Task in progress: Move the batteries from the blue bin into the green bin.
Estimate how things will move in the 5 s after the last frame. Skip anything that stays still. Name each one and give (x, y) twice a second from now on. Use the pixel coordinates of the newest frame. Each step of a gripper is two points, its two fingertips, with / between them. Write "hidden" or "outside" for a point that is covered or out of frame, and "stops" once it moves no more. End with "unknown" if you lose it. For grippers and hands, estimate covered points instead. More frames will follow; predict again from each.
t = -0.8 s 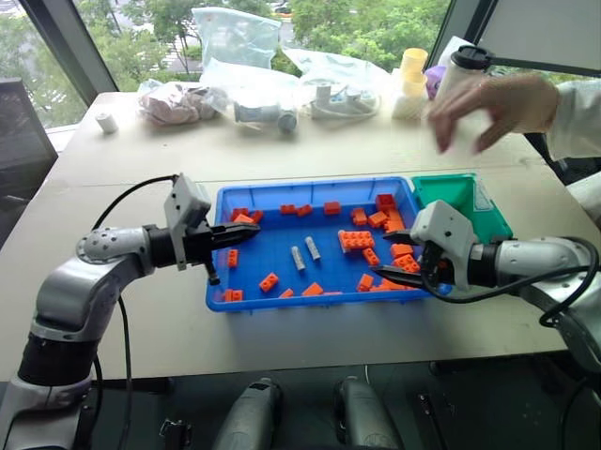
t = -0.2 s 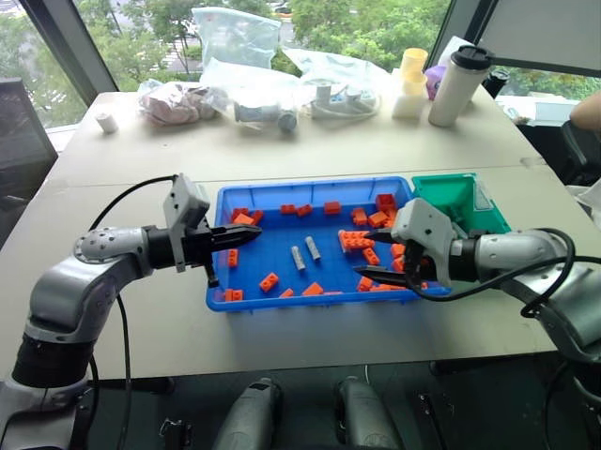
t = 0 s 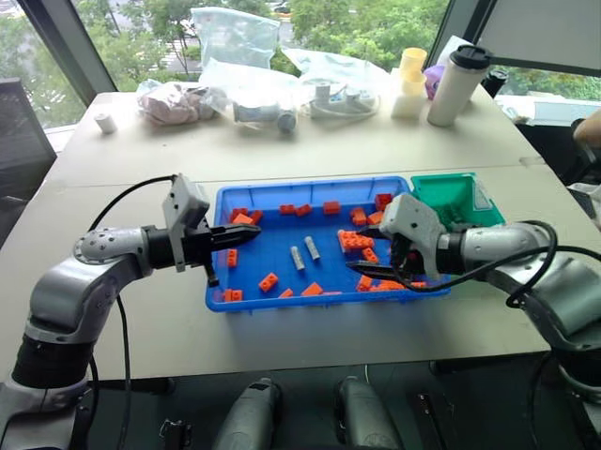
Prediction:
gray battery: (298, 258) (295, 258) hidden hidden hidden (456, 206) (447, 223) (442, 233) (441, 233) hidden hidden
gray battery: (312, 247) (310, 247) hidden hidden hidden (315, 245) (315, 245) (315, 245) (313, 245) (310, 245) (348, 232)
right gripper: (346, 264)/(356, 233) (290, 266)/(301, 239) (287, 269)/(296, 243) (284, 271)/(291, 247) (304, 261)/(308, 246) (408, 224)/(413, 215) (430, 196)/(457, 188) (339, 211)/(379, 199) (285, 233)/(324, 223) (284, 247)/(320, 236) (329, 241)/(358, 229)

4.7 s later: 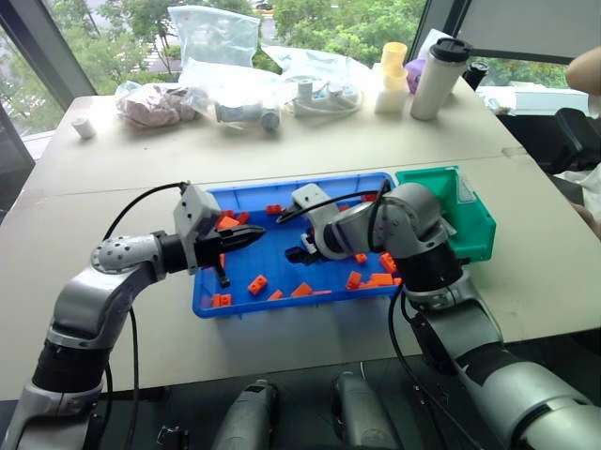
gray battery: (308, 245) (375, 224) (442, 203) hidden hidden hidden hidden hidden hidden hidden hidden
large orange toy brick: hidden hidden (358, 239) (357, 239) (356, 239) (358, 239) (339, 240) (282, 247) (266, 251) stops
small orange toy brick: (359, 255) (361, 255) (364, 255) (364, 255) (364, 255) (365, 256) (369, 261) stops
left gripper: (266, 229)/(265, 233) (267, 227)/(266, 230) (268, 224)/(267, 228) (270, 225)/(269, 229) (272, 225)/(271, 229) (272, 224)/(271, 228) (270, 223)/(269, 226) (270, 219)/(269, 223) stops
right gripper: (285, 254)/(319, 241) (358, 232)/(383, 221) (431, 210)/(447, 201) (419, 235)/(432, 219) (371, 255)/(380, 227) (357, 257)/(359, 231) (343, 252)/(339, 232) (294, 256)/(288, 236) (335, 247)/(339, 220) (325, 237)/(356, 226) (318, 245)/(347, 234)

